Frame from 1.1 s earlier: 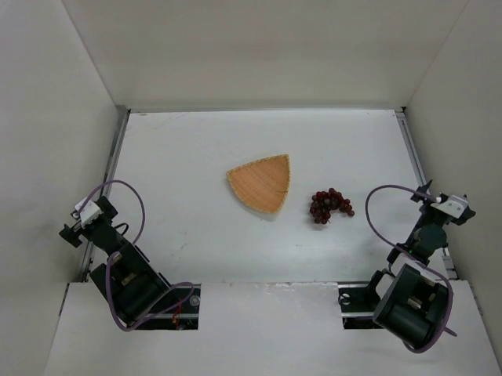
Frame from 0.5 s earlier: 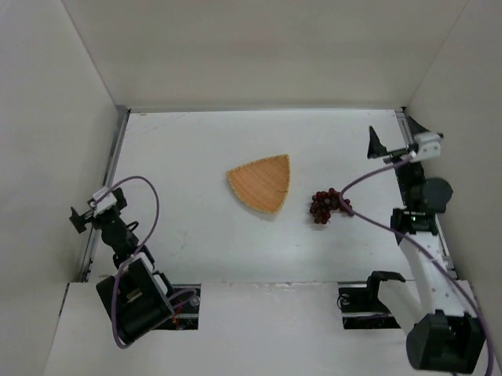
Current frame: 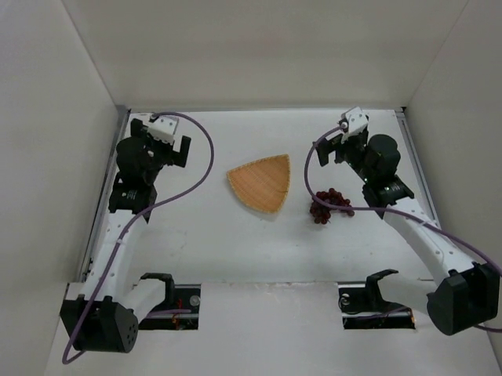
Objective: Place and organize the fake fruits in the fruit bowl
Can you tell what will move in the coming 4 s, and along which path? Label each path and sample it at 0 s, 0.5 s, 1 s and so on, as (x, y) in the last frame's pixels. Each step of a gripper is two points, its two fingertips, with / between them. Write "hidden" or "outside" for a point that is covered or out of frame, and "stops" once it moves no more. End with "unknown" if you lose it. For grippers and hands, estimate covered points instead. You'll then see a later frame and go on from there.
bunch of dark red grapes: (329, 205) (329, 205) (329, 204) (316, 195) (274, 166) (254, 184) stops
robot's left gripper: (154, 130)/(185, 141) (178, 161)/(205, 173) (183, 169)/(209, 182) (178, 173)/(205, 184) (191, 187)/(213, 188) (189, 185)/(211, 184) (155, 175)/(180, 176) (141, 179)/(170, 184) (134, 180)/(164, 181)
robot's right gripper: (314, 141)/(340, 126) (320, 152)/(346, 155) (325, 184)/(337, 206) (327, 191)/(328, 192) (273, 156)/(276, 157) (247, 164)/(271, 167) (354, 141)/(378, 154) (357, 163)/(380, 176) (356, 164)/(379, 177)

